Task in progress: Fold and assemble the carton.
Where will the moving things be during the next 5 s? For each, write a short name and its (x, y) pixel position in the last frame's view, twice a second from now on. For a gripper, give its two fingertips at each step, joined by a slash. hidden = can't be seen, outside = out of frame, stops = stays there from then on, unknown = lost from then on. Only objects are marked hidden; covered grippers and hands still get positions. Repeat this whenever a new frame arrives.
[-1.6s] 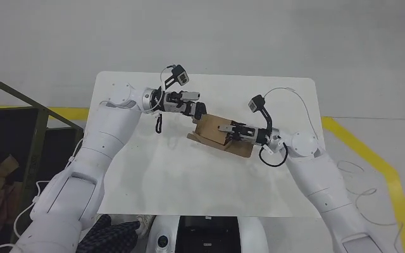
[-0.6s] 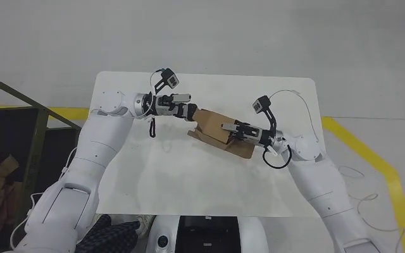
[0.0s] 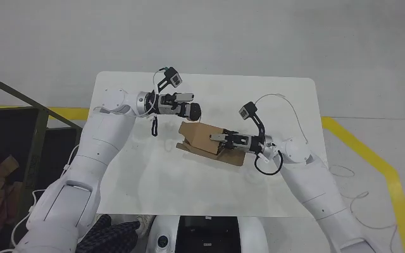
brown cardboard carton: (209, 143) (213, 138) (216, 133) (220, 126) (227, 119) (226, 114) (228, 113) (230, 114) (229, 121) (225, 127) (222, 127)
robot's left gripper: (200, 113)/(192, 97) (205, 116)/(197, 99) (200, 114)/(191, 97) (201, 118)/(193, 101) (205, 121)/(197, 103) (208, 121)/(201, 103) (208, 120)/(201, 101) (204, 119)/(196, 100) (197, 118)/(187, 100) (199, 119)/(189, 101) (204, 120)/(193, 102)
robot's right gripper: (210, 136)/(210, 136) (208, 135)/(208, 136) (216, 127)/(216, 127) (223, 119)/(223, 119) (228, 109)/(228, 109) (227, 106)/(227, 106) (221, 112)/(221, 112) (230, 107)/(229, 107) (232, 119)/(232, 119) (226, 124)/(226, 124) (223, 125)/(222, 125)

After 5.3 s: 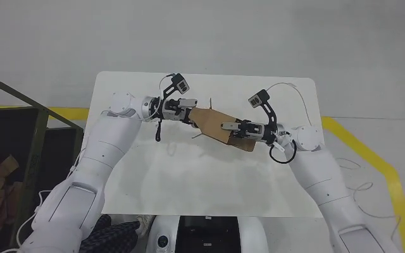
brown cardboard carton: (221, 128) (222, 128) (224, 127) (230, 119) (231, 116) (226, 119) (222, 126) (220, 127) (217, 137) (212, 149) (213, 144)
robot's left gripper: (206, 121)/(195, 102) (208, 122)/(198, 103) (209, 121)/(199, 102) (199, 117)/(187, 99) (201, 120)/(188, 102) (203, 119)/(190, 101) (203, 119)/(190, 101) (204, 119)/(191, 101) (195, 112)/(181, 94) (195, 108)/(182, 90) (200, 114)/(188, 95)
robot's right gripper: (221, 125)/(221, 125) (222, 123)/(222, 123) (225, 121)/(224, 121) (232, 114)/(232, 114) (236, 104)/(236, 105) (226, 112)/(226, 113) (222, 121)/(221, 121) (219, 121)/(219, 121) (221, 126)/(220, 126) (211, 144)/(211, 144) (213, 138)/(212, 138)

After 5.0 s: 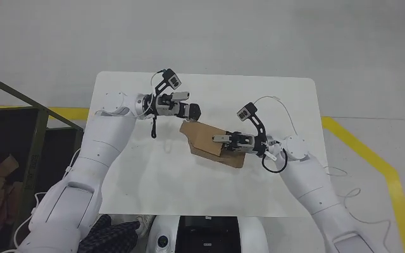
brown cardboard carton: (213, 144) (216, 136) (219, 134) (222, 132) (222, 132) (223, 132) (224, 133) (228, 134) (228, 139) (229, 144) (229, 144)
robot's left gripper: (200, 114)/(188, 95) (203, 117)/(190, 98) (204, 117)/(192, 98) (199, 115)/(184, 96) (202, 119)/(189, 100) (206, 123)/(194, 103) (206, 121)/(194, 101) (194, 110)/(186, 99) (196, 94)/(199, 105) (200, 96)/(202, 110) (197, 90)/(198, 110)
robot's right gripper: (213, 138)/(212, 138) (216, 129)/(216, 129) (218, 126)/(217, 126) (223, 124)/(223, 124) (222, 124)/(222, 124) (223, 125)/(223, 125) (224, 126)/(224, 126) (227, 127)/(227, 127) (229, 135)/(229, 135) stops

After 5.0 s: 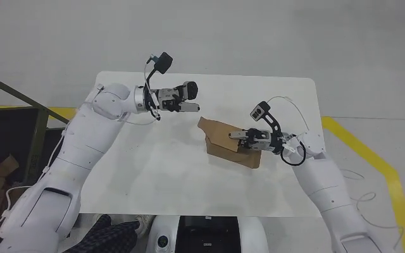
brown cardboard carton: (229, 144) (231, 149) (231, 147) (230, 145) (230, 142) (231, 141) (232, 141) (233, 141) (234, 142) (236, 140) (237, 140)
robot's left gripper: (197, 90)/(198, 110) (197, 93)/(197, 120) (199, 94)/(198, 122) (200, 96)/(201, 124) (199, 102)/(203, 129) (201, 107)/(205, 132) (204, 107)/(208, 131) (207, 112)/(211, 136) (209, 113)/(214, 136) (211, 114)/(217, 137) (211, 115)/(217, 138)

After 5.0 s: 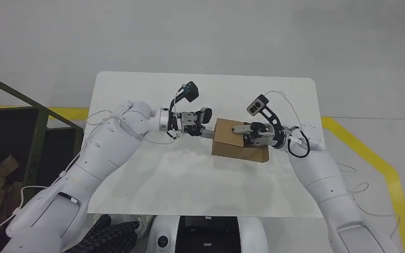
brown cardboard carton: (237, 140) (238, 140) (239, 140) (235, 140) (237, 140) (239, 139) (239, 140) (236, 136) (234, 133) stops
robot's left gripper: (211, 115)/(217, 138) (214, 115)/(220, 138) (215, 113)/(221, 135) (216, 113)/(223, 134) (209, 110)/(215, 132) (202, 109)/(207, 132) (207, 109)/(209, 145) (207, 103)/(212, 143) (206, 101)/(212, 140) (213, 110)/(216, 149) (215, 110)/(217, 150)
robot's right gripper: (232, 130)/(232, 130) (232, 130)/(232, 130) (233, 129)/(233, 130) (234, 129)/(234, 130) (235, 129)/(235, 129) (236, 130)/(236, 131) (235, 130)/(234, 130) (231, 130)/(231, 130) (228, 125)/(227, 125) (227, 124)/(227, 124) (224, 126)/(224, 126)

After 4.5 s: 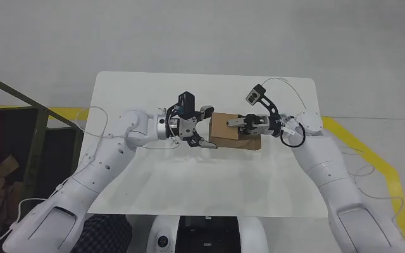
robot's left gripper: (213, 110)/(216, 149) (215, 110)/(217, 150) (217, 113)/(217, 152) (219, 119)/(220, 145) (218, 119)/(218, 144) (215, 116)/(216, 141) (215, 115)/(216, 141) (218, 117)/(218, 144) stops
robot's right gripper: (227, 124)/(227, 124) (224, 126)/(224, 126) (223, 126)/(223, 126) (222, 127)/(222, 127) (227, 118)/(221, 129) (246, 112)/(232, 130) (229, 125)/(229, 126) (223, 127)/(223, 128) (217, 131)/(217, 131) (225, 125)/(225, 126) (221, 129)/(221, 129)

